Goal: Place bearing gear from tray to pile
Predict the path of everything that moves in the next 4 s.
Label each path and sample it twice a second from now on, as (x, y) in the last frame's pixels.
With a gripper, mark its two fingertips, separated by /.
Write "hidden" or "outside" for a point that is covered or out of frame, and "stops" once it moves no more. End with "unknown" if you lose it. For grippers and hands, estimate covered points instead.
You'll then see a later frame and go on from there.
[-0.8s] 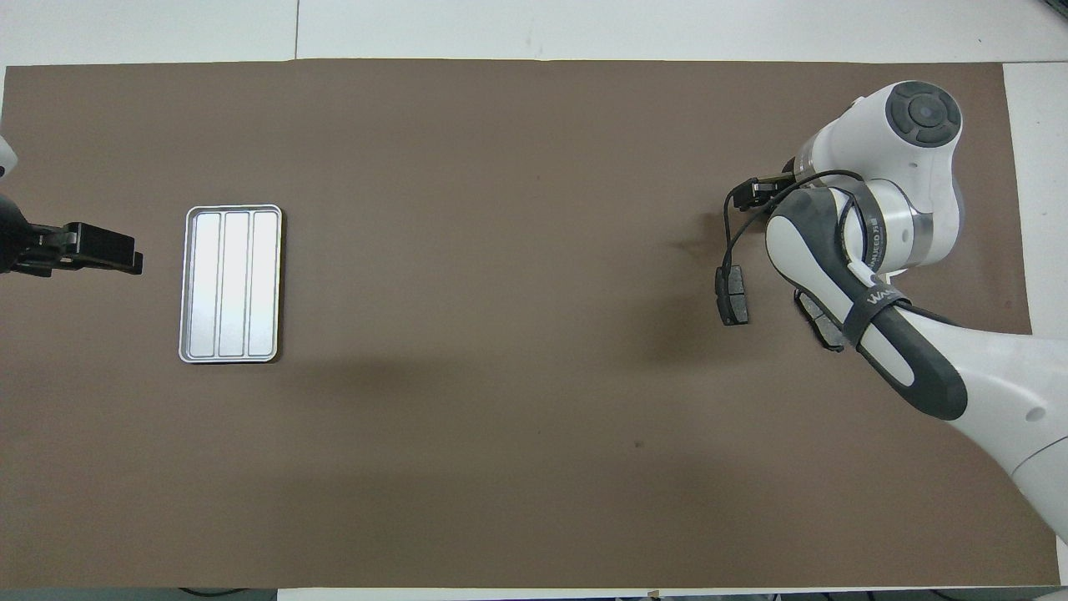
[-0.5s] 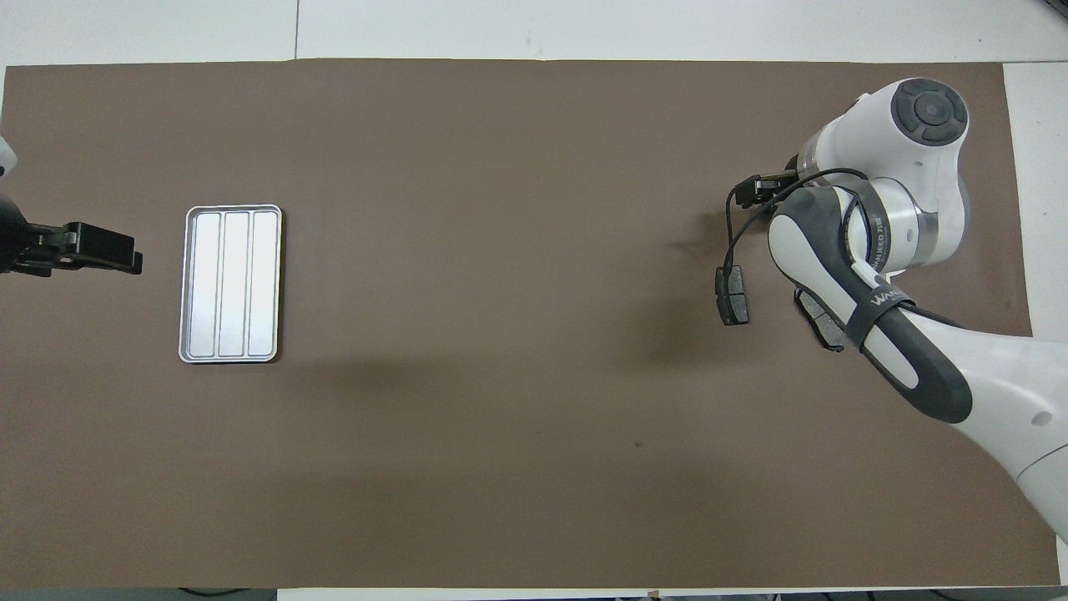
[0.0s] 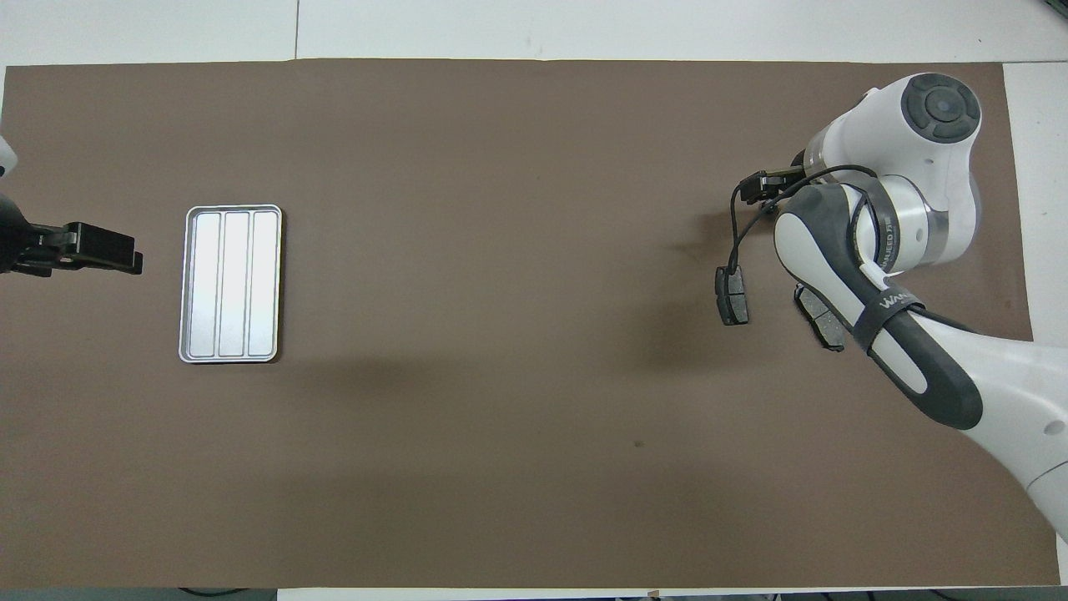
robot's right gripper: (813, 192)/(755, 196) (860, 193)/(792, 198) (903, 210)/(819, 217) (949, 237)/(853, 247) (995, 238)/(905, 249) (988, 274)/(898, 279) stops

